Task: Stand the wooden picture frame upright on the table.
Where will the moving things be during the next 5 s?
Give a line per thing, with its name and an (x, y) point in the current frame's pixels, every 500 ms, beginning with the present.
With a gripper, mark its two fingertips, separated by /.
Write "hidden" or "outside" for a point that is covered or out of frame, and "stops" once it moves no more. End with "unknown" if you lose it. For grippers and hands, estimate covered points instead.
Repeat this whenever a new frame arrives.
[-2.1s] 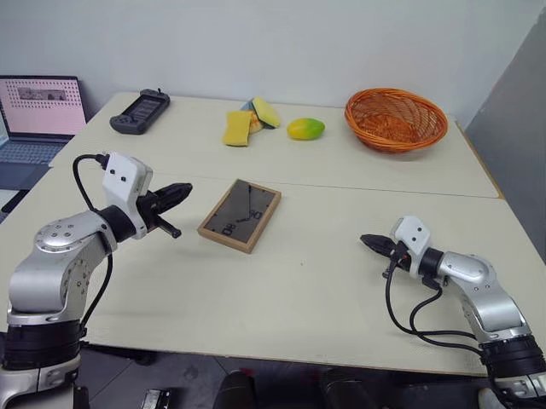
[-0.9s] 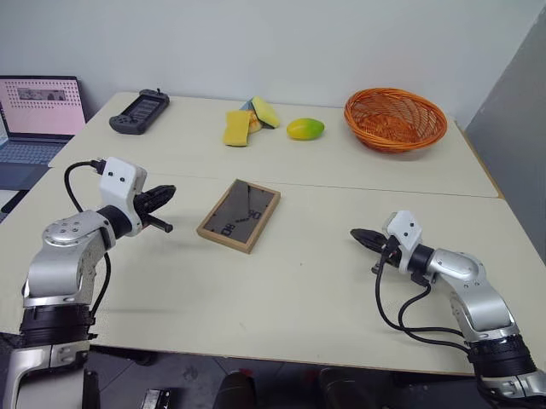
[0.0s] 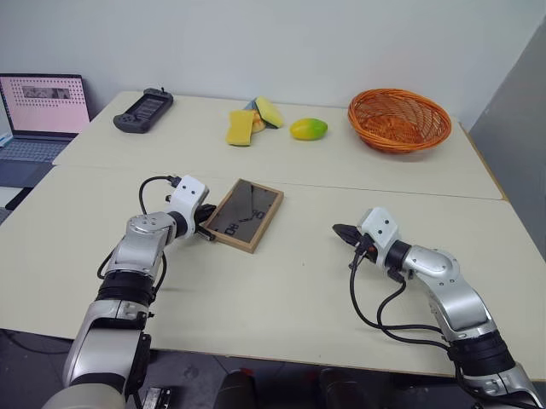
wooden picture frame: (243, 216) (274, 217) (298, 222) (315, 225) (317, 227) (320, 228) (327, 229) (326, 229) (325, 228) (323, 228) (319, 228)
left gripper: (216, 207)/(214, 205) (248, 208)/(247, 206) (273, 215)/(271, 213) (289, 220)/(288, 218) (289, 227)/(287, 225) (290, 237)/(288, 235) (296, 244)/(295, 242) (293, 241)/(291, 240) (290, 239)/(288, 238) (293, 238)/(289, 240) (297, 241)/(292, 244)
right gripper: (332, 228)/(334, 226) (336, 225)/(338, 223) (345, 227)/(347, 226) (355, 231)/(357, 229) (359, 234)/(362, 232) (358, 232)/(360, 230) (358, 233)/(360, 231) (360, 238)/(363, 236) (363, 243)/(366, 241) (361, 244)/(363, 242) (352, 241)/(355, 240)

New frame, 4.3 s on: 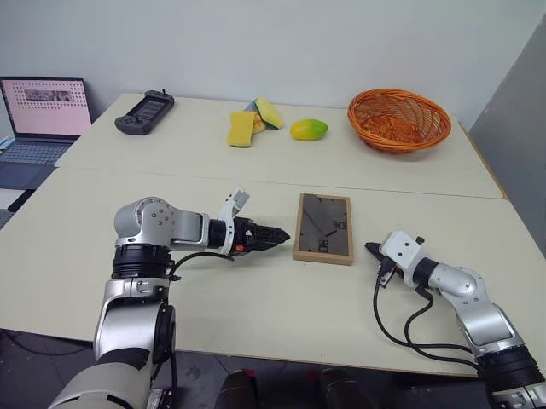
wooden picture frame: (324, 228) (321, 228) (317, 228) (311, 226) (305, 220) (308, 219) (310, 217) (311, 216) (313, 158) (312, 166) (309, 168)
left gripper: (291, 237)/(288, 238) (296, 240)/(291, 242) (300, 242)/(293, 247) (302, 241)/(294, 248) (302, 233)/(295, 241) (300, 230)/(294, 238) (297, 228)/(292, 236) (295, 227)/(291, 233) (288, 180)/(283, 185) (283, 191)/(278, 188) (281, 193)/(276, 188)
right gripper: (364, 245)/(367, 243) (356, 242)/(358, 241) (347, 240)/(350, 238) (339, 238)/(341, 237) (329, 241)/(332, 239) (332, 241)/(334, 239) (334, 241)/(337, 239) (336, 241)/(339, 239) (363, 239)/(365, 238) (385, 165)/(389, 162) (349, 160)/(355, 154)

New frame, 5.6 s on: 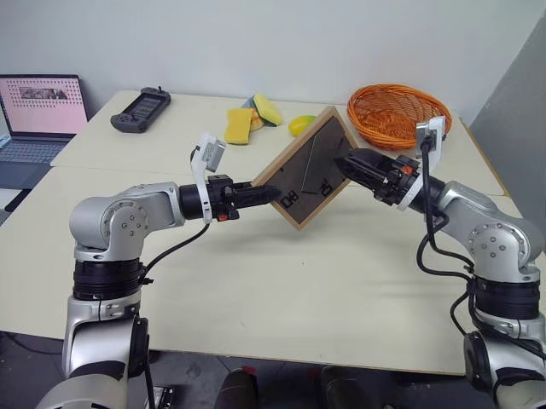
wooden picture frame: (309, 168) (306, 166) (303, 163) (304, 163) (307, 157) (307, 153) (308, 168) (304, 190) (312, 188) (314, 189) (318, 186)
left gripper: (282, 193)/(276, 188) (279, 191)/(274, 187) (277, 187)/(272, 184) (278, 186)/(273, 182) (281, 181)/(276, 178) (281, 177)/(276, 175) (282, 189)/(277, 188) (278, 206)/(273, 209) (285, 204)/(280, 208) (288, 206)/(283, 209) (290, 203)/(284, 207)
right gripper: (334, 160)/(346, 153) (317, 148)/(339, 140) (322, 151)/(340, 143) (327, 158)/(336, 152) (312, 158)/(334, 150) (322, 172)/(345, 161) (344, 182)/(350, 184) (364, 179)/(352, 202) (356, 176)/(345, 200) (346, 172)/(339, 200) (341, 170)/(338, 200)

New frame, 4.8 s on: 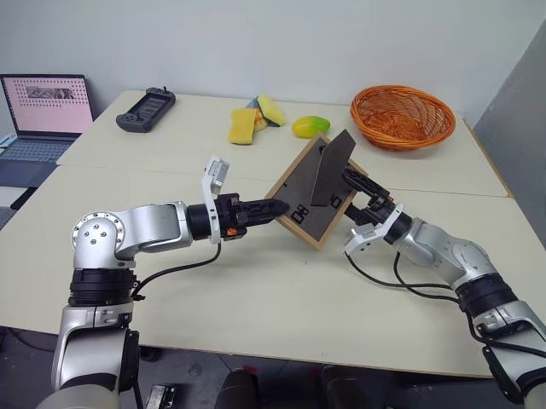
wooden picture frame: (317, 189) (319, 181) (319, 183) (320, 186) (312, 183) (298, 178) (287, 183) (280, 214) (278, 228) stops
left gripper: (290, 206)/(284, 210) (291, 198)/(285, 204) (291, 199)/(285, 205) (290, 198)/(284, 205) (275, 207)/(264, 206) (250, 222)/(230, 208) (230, 243)/(205, 217) (225, 248)/(200, 220) (215, 260)/(190, 230) (202, 274)/(179, 242) (206, 267)/(183, 235)
right gripper: (342, 172)/(337, 204) (339, 168)/(340, 193) (339, 170)/(340, 193) (337, 176)/(340, 198) (323, 186)/(330, 199) (301, 200)/(314, 198) (285, 217)/(302, 206) (280, 245)/(297, 233) (279, 257)/(295, 246) (281, 258)/(296, 247) (282, 265)/(295, 248)

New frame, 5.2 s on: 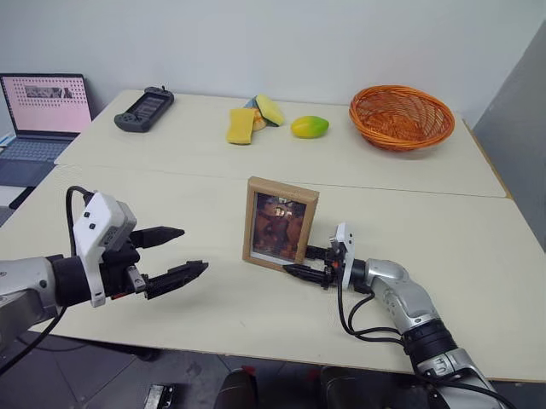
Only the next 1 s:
left gripper: (208, 264)/(185, 232) (212, 262)/(189, 231) (216, 230)/(200, 212)
right gripper: (282, 268)/(294, 249) (285, 268)/(294, 245) (319, 249)/(326, 238)

